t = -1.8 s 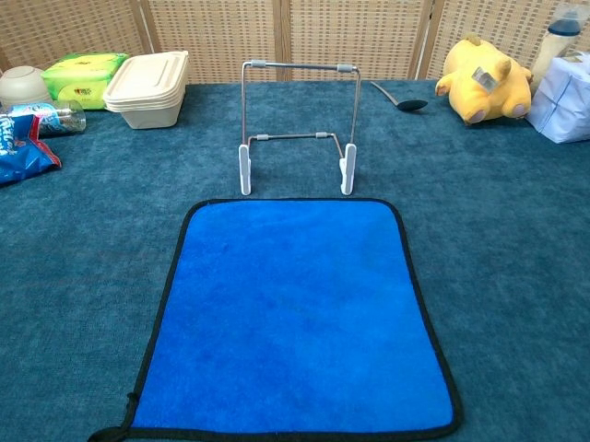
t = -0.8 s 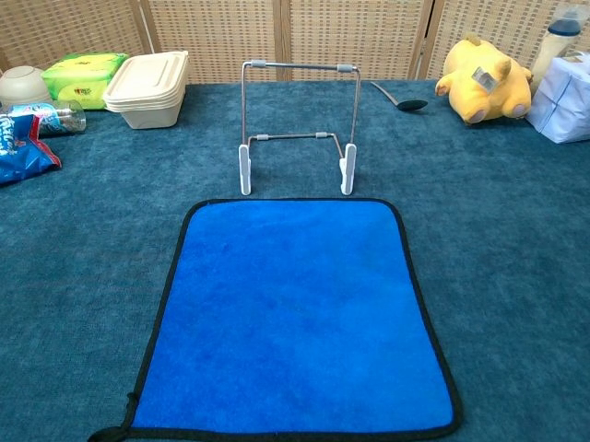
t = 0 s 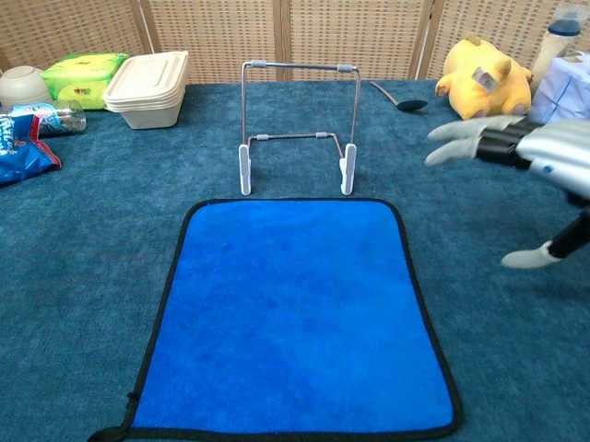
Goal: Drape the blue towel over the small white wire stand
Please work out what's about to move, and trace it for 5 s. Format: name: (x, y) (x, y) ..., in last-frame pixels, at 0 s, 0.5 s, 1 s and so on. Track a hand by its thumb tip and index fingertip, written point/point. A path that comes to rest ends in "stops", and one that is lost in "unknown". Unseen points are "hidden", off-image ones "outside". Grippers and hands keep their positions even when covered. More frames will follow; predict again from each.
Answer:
blue towel with black trim: (295, 317) (295, 317) (295, 317) (295, 317) (295, 317) (292, 317) (287, 317) (281, 316) stops
left robot hand: outside outside outside outside outside outside outside outside outside (0, 258)/(12, 198) (41, 267)/(85, 211)
right robot hand: (503, 262)/(427, 163) (455, 288)/(376, 206) (442, 285)/(363, 208) (430, 287)/(353, 211) (419, 286)/(340, 209) (402, 284)/(321, 208) (380, 283)/(303, 214) (363, 266)/(313, 232) (362, 258)/(336, 251) (366, 256)/(348, 257) (369, 252)/(351, 252)

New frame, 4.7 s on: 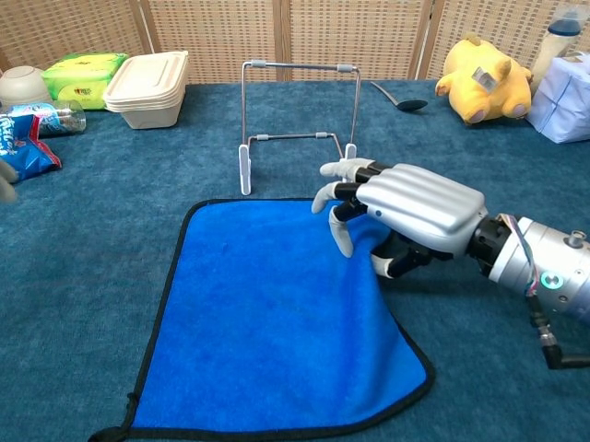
blue towel with black trim: (279, 315) (279, 314) (280, 314) (280, 313) (281, 312) (283, 311) (283, 311) (284, 311) (285, 310) (289, 309) (296, 307)
left robot hand: (0, 258)/(12, 198) (62, 272)/(122, 217) (109, 285)/(173, 233) (138, 291)/(199, 239) (154, 290)/(213, 239) (169, 291)/(226, 239) (146, 287)/(205, 236) (160, 291)/(218, 242) (177, 293)/(233, 244) (194, 289)/(248, 239) (214, 278)/(264, 237)
right robot hand: (367, 254)/(349, 255) (370, 251)/(352, 251) (375, 250)/(357, 250) (377, 248)/(360, 248) (380, 245)/(363, 244) (383, 242)/(367, 242) (383, 243)/(366, 243) (385, 242)/(369, 242) (387, 241)/(371, 241) (390, 239)/(373, 239) (393, 236)/(377, 235)

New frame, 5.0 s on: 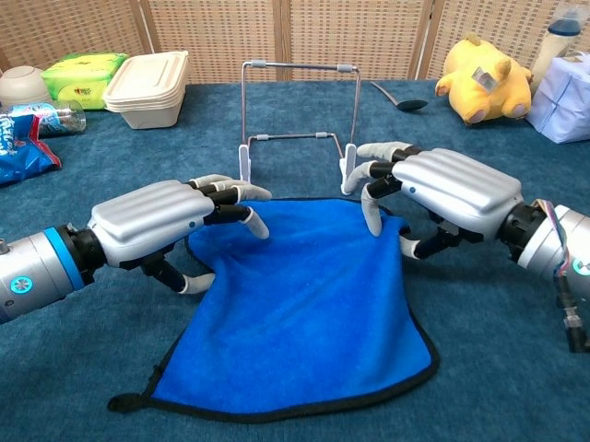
blue towel with black trim: (296, 307) (299, 304) (298, 304) (289, 257) (280, 155) (270, 71) (272, 23) (282, 15) (292, 36) (292, 40) (292, 41)
left robot hand: (215, 277)/(265, 237) (221, 263)/(262, 247) (217, 259)/(233, 262) (190, 207)/(212, 206) (161, 107)/(185, 100) (153, 16)/(177, 14) outside outside (203, 0)/(221, 0) stops
right robot hand: (394, 236)/(377, 235) (395, 233)/(379, 232) (392, 237)/(374, 236) (390, 196)/(372, 188) (393, 88)/(373, 77) (386, 11)/(366, 9) outside outside outside outside outside

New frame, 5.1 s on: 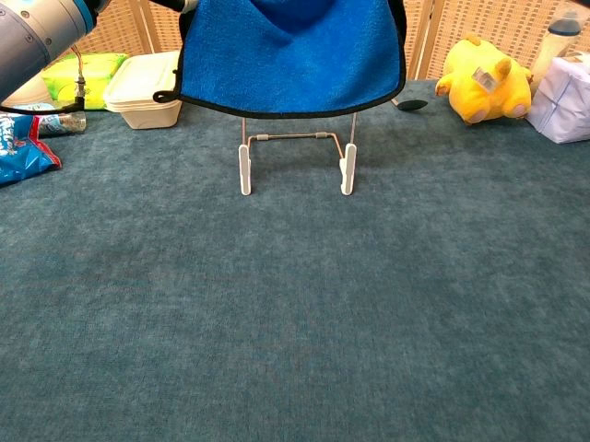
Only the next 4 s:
blue towel with black trim: (292, 41) (290, 74) (275, 106) (289, 115) stops
left robot hand: (202, 0)/(220, 0) (197, 26)/(209, 8) (170, 39)/(185, 0) (138, 47)/(162, 0) (78, 40)/(106, 0) (8, 45)/(37, 0) outside outside outside
right robot hand: outside (392, 22)/(379, 8) (420, 54)/(394, 0) (463, 55)/(425, 0) (498, 45)/(457, 0) (529, 38)/(489, 0) outside outside outside

